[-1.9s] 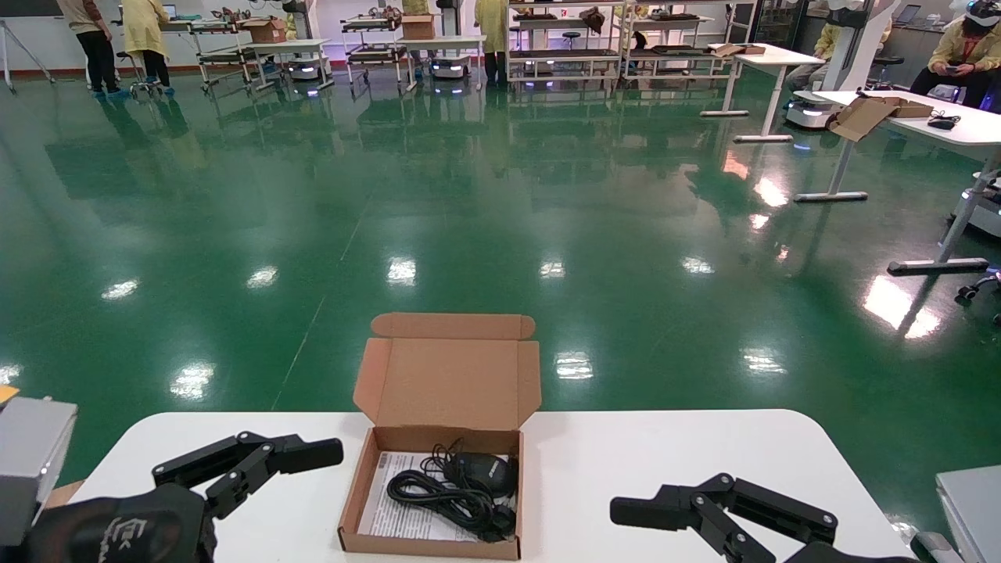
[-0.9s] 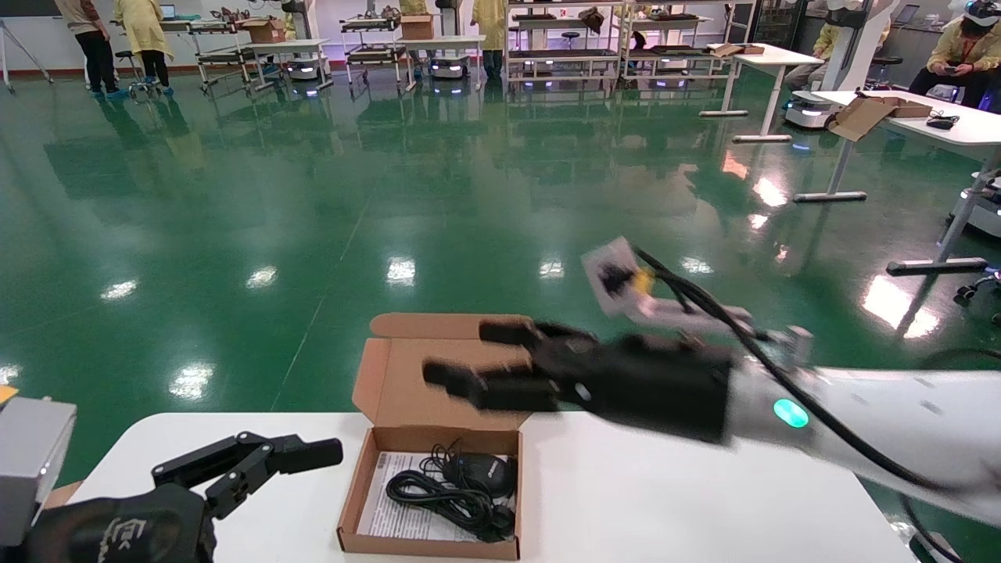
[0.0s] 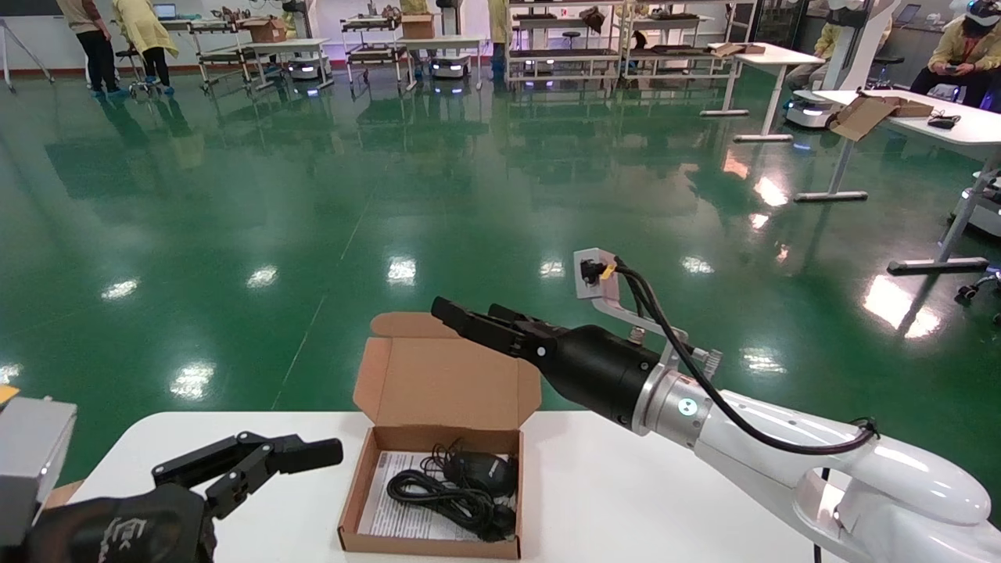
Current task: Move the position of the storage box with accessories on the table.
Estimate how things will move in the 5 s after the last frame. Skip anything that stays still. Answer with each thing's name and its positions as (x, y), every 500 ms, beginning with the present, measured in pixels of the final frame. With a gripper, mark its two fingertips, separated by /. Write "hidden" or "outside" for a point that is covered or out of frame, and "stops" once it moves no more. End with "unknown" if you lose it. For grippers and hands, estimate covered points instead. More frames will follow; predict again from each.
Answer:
open cardboard box with accessories: (441, 439) (441, 439) (441, 439) (441, 439) (441, 439) (441, 439) (441, 439) (442, 440) (450, 441) (457, 443) (454, 368)
robot's right gripper: (443, 318)/(487, 320) (468, 314)/(509, 326) (463, 374)/(512, 385) (489, 450)/(540, 455) (494, 482)/(546, 487) (497, 495)/(548, 501) (499, 504)/(545, 509) (508, 508)/(538, 511) (529, 505)/(539, 506) (538, 495)/(541, 495) (547, 420)/(549, 421)

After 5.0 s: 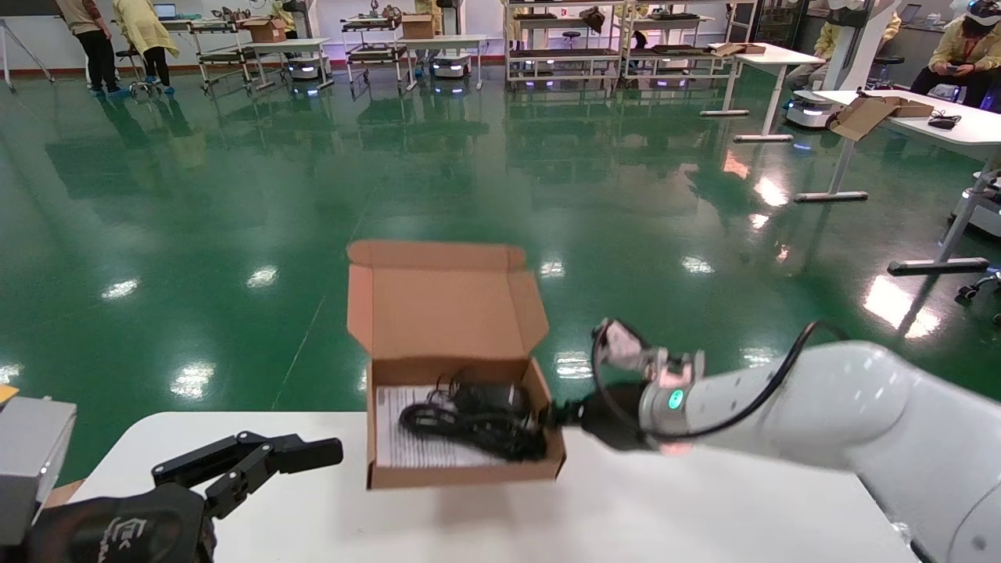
open cardboard box with accessories: (454, 368) (543, 319) (632, 270) (713, 283) (755, 321) (759, 381) (776, 395) (793, 408) (804, 416) (786, 402) (764, 398)
robot's right gripper: (547, 420)/(549, 421) (622, 330)/(624, 330) (733, 310)/(736, 310) (813, 328)/(816, 328) (857, 374)/(860, 374) (866, 435)/(869, 435) (892, 470)/(896, 470) (924, 491)/(927, 491) (913, 477)/(917, 477) (873, 466)/(876, 467) (855, 461)/(858, 461)

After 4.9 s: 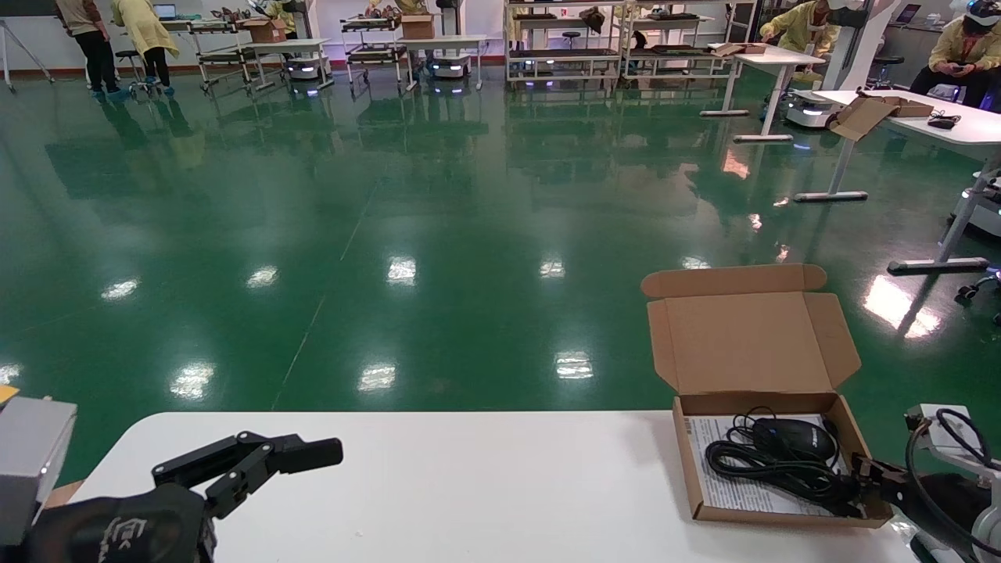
open cardboard box with accessories: (765, 397) (760, 400) (759, 419) (759, 434) stops
robot's right gripper: (856, 461)/(859, 461) (856, 464)/(859, 464) (865, 463)/(868, 463) (844, 462)/(851, 462) (842, 455)/(870, 452) (850, 390)/(903, 397) (832, 363)/(891, 377) (746, 346)/(792, 350) (679, 349)/(717, 335) (635, 435)/(661, 376) outside/(630, 540)

